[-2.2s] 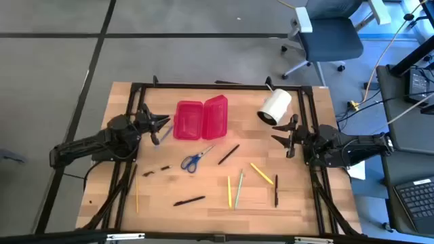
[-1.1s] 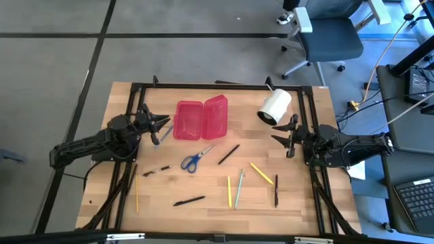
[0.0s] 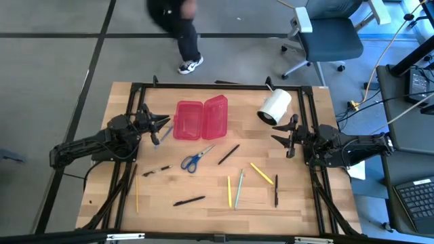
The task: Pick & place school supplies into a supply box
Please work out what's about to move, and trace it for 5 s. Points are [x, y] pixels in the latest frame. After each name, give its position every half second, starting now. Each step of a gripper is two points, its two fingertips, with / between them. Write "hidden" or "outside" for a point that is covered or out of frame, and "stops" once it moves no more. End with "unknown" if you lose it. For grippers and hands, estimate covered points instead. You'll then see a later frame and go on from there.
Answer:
robot's left gripper: [170, 117]/[170, 119] [170, 117]/[170, 119] [170, 117]/[170, 119] [170, 117]/[170, 119] [170, 117]/[170, 119] [169, 114]/[170, 118] [168, 112]/[169, 117] [168, 112]/[169, 117] [170, 116]/[173, 121] [167, 128]/[171, 132] [163, 133]/[167, 136]

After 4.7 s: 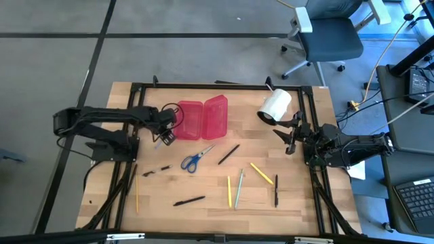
light blue pen: [164, 137] [164, 137] [164, 137] [164, 137] [158, 138] hidden hidden [211, 119] stops
robot's left gripper: [164, 130]/[168, 134] [163, 135]/[167, 139] [163, 137]/[166, 139] [164, 138]/[164, 138] [157, 139]/[157, 139] [168, 129]/[168, 129] [204, 111]/[205, 111] [213, 119]/[213, 119] [214, 117]/[215, 117] [213, 116]/[216, 116] [201, 124]/[202, 126]

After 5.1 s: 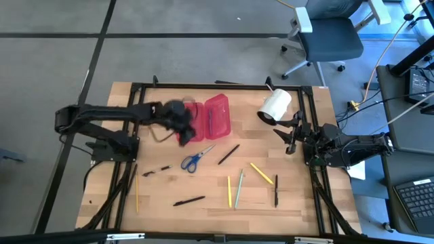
black and clear pen: [157, 171] [157, 171] [157, 171] [157, 171] [157, 171] [157, 171] [161, 167] [181, 146] [201, 126] [210, 118] [212, 119]
robot's left gripper: [196, 134]/[196, 137] [174, 158]/[175, 162] [167, 166]/[168, 170] [165, 166]/[166, 170] [166, 166]/[167, 170] [166, 167]/[167, 170] [166, 169]/[166, 170] [199, 152]/[199, 153] [205, 110]/[205, 110] [214, 111]/[214, 111] [214, 112]/[215, 112]

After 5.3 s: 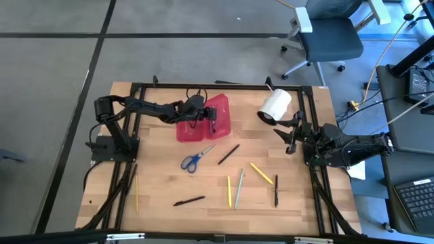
robot's left gripper: [214, 112]/[215, 112] [214, 112]/[215, 112] [216, 111]/[218, 112] [193, 133]/[196, 135] [160, 162]/[164, 163] [148, 173]/[153, 174] [144, 178]/[152, 180] [141, 182]/[149, 183] [135, 183]/[143, 185] [135, 183]/[142, 184] [134, 188]/[142, 190]

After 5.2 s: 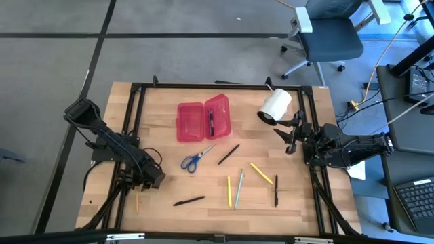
yellow wooden pencil: [137, 194] [140, 194] [143, 196] [148, 195] [155, 190] [160, 184] [161, 182] [163, 180] [165, 177] [170, 169] [189, 137]
robot's left gripper: [135, 189]/[141, 190] [139, 190]/[141, 190] [145, 191]/[146, 192] [151, 188]/[151, 188] [157, 183]/[158, 183] [160, 180]/[161, 180] [162, 178]/[162, 178] [165, 176]/[165, 176] [168, 175]/[168, 175] [170, 172]/[170, 172] [193, 141]/[193, 141]

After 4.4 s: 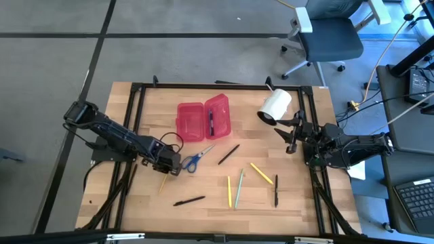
yellow wooden pencil: [167, 175] [185, 143] [203, 117] [211, 115] [212, 119] stops
robot's left gripper: [168, 172]/[168, 172] [186, 155]/[186, 155] [202, 114]/[202, 114] [214, 113]/[214, 113] [214, 118]/[214, 118] [214, 117]/[215, 117] [213, 120]/[215, 121] [203, 123]/[205, 125] [205, 120]/[206, 123] [205, 125]/[206, 129] [205, 126]/[206, 129]
robot's right gripper: [274, 128]/[276, 121] [274, 128]/[276, 121] [274, 128]/[276, 120] [275, 128]/[277, 120] [275, 128]/[277, 120] [275, 128]/[277, 120] [275, 128]/[277, 120] [266, 137]/[267, 129] [263, 160]/[265, 153] [265, 177]/[268, 171] [264, 179]/[268, 173]

